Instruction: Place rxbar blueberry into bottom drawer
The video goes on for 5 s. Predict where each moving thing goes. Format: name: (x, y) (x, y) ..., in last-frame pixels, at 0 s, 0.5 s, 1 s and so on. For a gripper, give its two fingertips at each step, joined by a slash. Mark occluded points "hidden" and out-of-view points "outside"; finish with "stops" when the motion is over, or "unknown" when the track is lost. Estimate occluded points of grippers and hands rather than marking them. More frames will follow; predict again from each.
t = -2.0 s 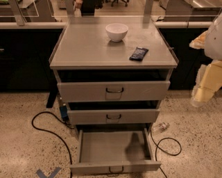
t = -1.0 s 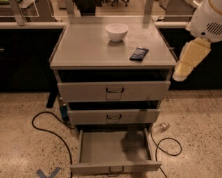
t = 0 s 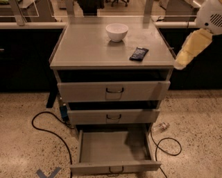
robot gripper with yellow fingers: (178, 67)/(196, 25) (178, 61)/(196, 28) (169, 58)/(184, 35) (164, 56)/(178, 35) (151, 56)/(162, 36) (140, 56)/(151, 37) (130, 57)/(139, 38) (133, 62)/(140, 45) (133, 64)/(139, 48) (133, 63)/(138, 49) (133, 62)/(137, 50)

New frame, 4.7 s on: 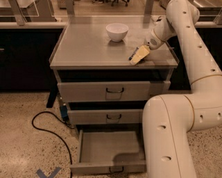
dark blue rxbar blueberry: (138, 55) (138, 55) (137, 56) (149, 52) (160, 49) (167, 47) (171, 48) (181, 53) (184, 62) (182, 71) (178, 82)
robot gripper with yellow fingers: (133, 63)/(137, 49) (133, 61)/(136, 51) (133, 59)/(135, 52) (145, 56)/(146, 48) (157, 54)/(158, 43) (164, 53)/(165, 40) (168, 54)/(168, 39) (178, 60)/(177, 43) (181, 69)/(180, 52) (178, 77)/(177, 60) (175, 89)/(174, 72)

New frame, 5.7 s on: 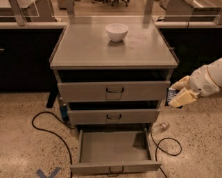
dark blue rxbar blueberry: (174, 98) (164, 112) (153, 126) (152, 128) (145, 133) (137, 137) (136, 140) (136, 144) (136, 145) (135, 142) (134, 137)
robot gripper with yellow fingers: (171, 104)/(171, 88) (161, 118)/(161, 104) (151, 130)/(151, 119) (150, 132)/(150, 121) (143, 137)/(143, 127) (135, 142)/(136, 133) (134, 144)/(135, 135) (134, 148)/(135, 140) (134, 150)/(135, 141) (132, 146)/(133, 138) (131, 141)/(132, 133)

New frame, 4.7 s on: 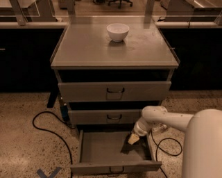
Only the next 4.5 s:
dark blue rxbar blueberry: (133, 139) (134, 138) (134, 140) (132, 151) (133, 154) (132, 154) (130, 155) stops
robot gripper with yellow fingers: (130, 143)/(131, 136) (131, 142)/(132, 134) (131, 144)/(132, 137) (129, 154)/(130, 147) (129, 158)/(130, 150) (129, 157)/(130, 150) (128, 157)/(128, 150) (128, 157)/(128, 150) (126, 158)/(129, 148) (125, 159)/(129, 147)

